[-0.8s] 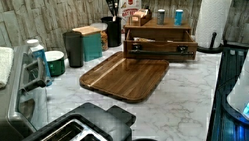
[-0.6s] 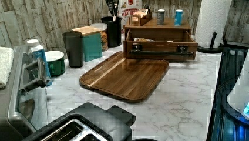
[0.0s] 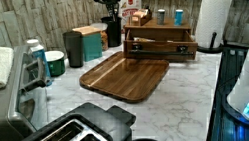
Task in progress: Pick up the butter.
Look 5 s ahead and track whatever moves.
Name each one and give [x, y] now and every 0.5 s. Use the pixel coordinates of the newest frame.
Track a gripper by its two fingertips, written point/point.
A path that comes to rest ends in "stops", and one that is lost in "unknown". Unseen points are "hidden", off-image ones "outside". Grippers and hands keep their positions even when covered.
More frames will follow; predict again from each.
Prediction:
black robot gripper: [112, 19]/[116, 19] [126, 23]/[130, 22] [137, 13]/[147, 13] [144, 12]/[160, 13] [147, 21]/[165, 22] [152, 31]/[170, 32] [159, 38]/[178, 39] [162, 41]/[181, 42] [162, 43]/[181, 44] [166, 44]/[179, 44] [172, 44]/[177, 44]

